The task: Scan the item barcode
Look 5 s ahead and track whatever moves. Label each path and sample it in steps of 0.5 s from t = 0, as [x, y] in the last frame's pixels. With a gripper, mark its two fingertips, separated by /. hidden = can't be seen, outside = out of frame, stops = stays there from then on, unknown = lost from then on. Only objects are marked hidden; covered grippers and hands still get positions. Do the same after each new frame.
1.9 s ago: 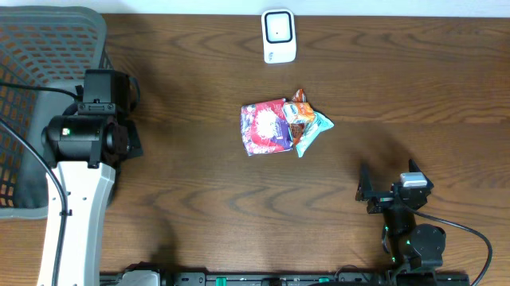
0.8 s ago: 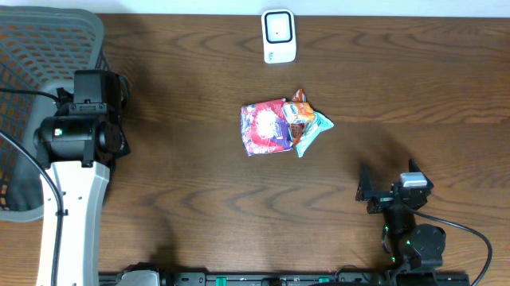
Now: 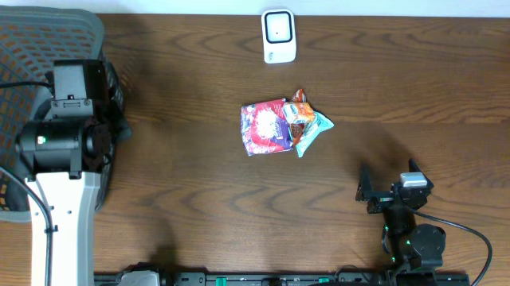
robot's left gripper: [87, 128]/[107, 120] [111, 94]/[131, 90] [109, 91]/[121, 89] [89, 96]/[102, 93] [91, 111]/[105, 108] [95, 157]/[104, 155] [82, 161]/[91, 159] [74, 160]/[89, 156] [80, 157]/[97, 151] [109, 153]/[145, 143] [132, 171]/[175, 160]

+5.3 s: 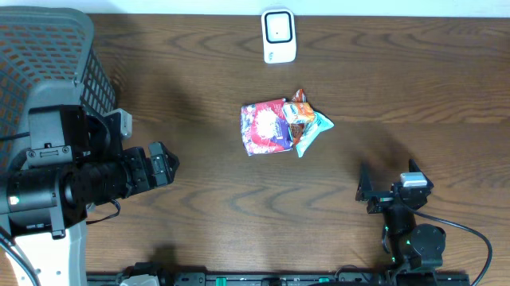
small orange and white pack: [299, 113] [299, 113] [299, 113] [299, 113] [299, 113] [299, 113] [299, 113] hidden hidden hidden [304, 125]
orange-brown snack bar: [298, 118] [298, 118] [298, 118] [298, 118] [298, 118] [298, 118] [298, 118] [301, 119] [308, 121] [314, 124] [316, 130]
teal packet: [313, 133] [313, 133] [313, 133] [313, 133] [313, 133] [313, 133] [313, 133] [317, 135] [323, 138] [330, 142] [340, 143]
robot's right gripper: [363, 164]/[407, 160] [363, 164]/[407, 160] [354, 167]/[395, 159] [335, 181]/[349, 171] [372, 171]/[387, 152] [362, 142]/[401, 142] [332, 121]/[364, 129] [316, 116]/[345, 123] [292, 98]/[292, 98] [303, 126]/[303, 126] [296, 110]/[313, 112]

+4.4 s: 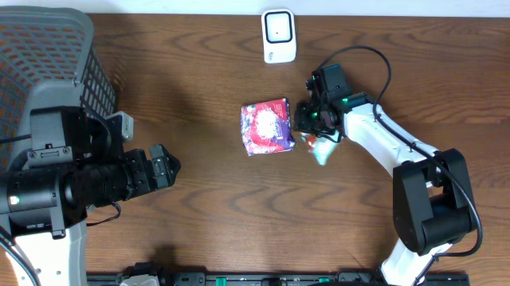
purple and red packet: [266, 127] [266, 127] [266, 127] [266, 127] [267, 122] [271, 94] [271, 94] [274, 98] [277, 95] stops
orange-brown snack bar: [313, 123] [316, 130] [317, 133] [317, 133] [317, 133] [317, 133] [319, 131] stops
teal packet: [329, 141] [339, 143] [345, 144] stops
robot's right gripper: [298, 123]/[298, 123] [298, 114]/[311, 116] [282, 107]/[315, 111] [270, 113]/[293, 117] [274, 126]/[276, 127] [284, 95]/[284, 95] [282, 92]/[283, 92] [242, 125]/[251, 118] [248, 105]/[270, 94] [244, 110]/[277, 89] [242, 111]/[266, 88]

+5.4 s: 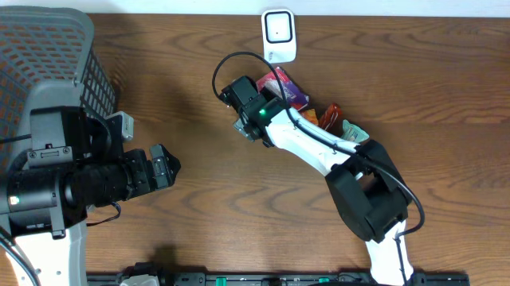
purple and red packet: [280, 93] [280, 95] [257, 94] [239, 86] [227, 110] [246, 113] [256, 111] [260, 110] [252, 113] [241, 116] [241, 116]
robot's right gripper: [249, 122]/[268, 100] [261, 114]/[262, 113] [254, 104]/[254, 104] [241, 80]/[241, 80] [230, 101]/[230, 101] [257, 101]/[264, 103] [271, 82]/[289, 83] [278, 90]/[293, 91] [246, 114]/[263, 111] [269, 109]/[299, 107] [305, 122]/[337, 123]

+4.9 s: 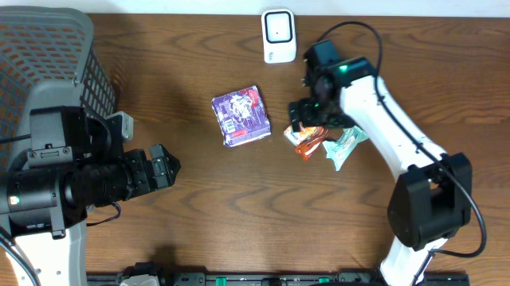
small orange and white pack: [300, 130] [300, 130] [300, 130] [294, 133] [276, 142] stops
orange-brown snack bar: [318, 134] [318, 134] [318, 134] [313, 134] [293, 133] stops
teal packet: [345, 144] [345, 144] [345, 144] [345, 144] [345, 144] [345, 144] [345, 144] [336, 140] [325, 135] [316, 131] [316, 131]
robot's right gripper: [296, 126]/[331, 124] [312, 116]/[343, 118] [311, 119]/[336, 123] [298, 116]/[320, 120] [272, 126]/[296, 128] [306, 106]/[336, 112] [325, 135]/[361, 140] [334, 139]/[354, 142] [307, 125]/[324, 129] [322, 118]/[344, 122] [316, 121]/[335, 124]

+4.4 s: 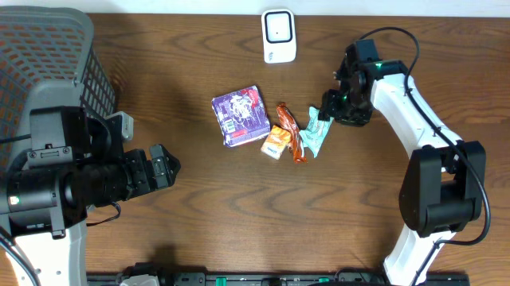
teal packet: [316, 131] [316, 131] [316, 132] [316, 132] [316, 132] [316, 132] [316, 132] [315, 128] [315, 121] [321, 122] [329, 136]
robot's right gripper: [320, 117]/[340, 121] [320, 119]/[339, 123] [307, 127]/[325, 128] [297, 131]/[316, 131] [298, 133]/[316, 133] [298, 135]/[320, 130] [302, 141]/[322, 133] [312, 132]/[312, 132] [316, 122]/[316, 122] [321, 120]/[321, 120] [350, 136]/[358, 144]

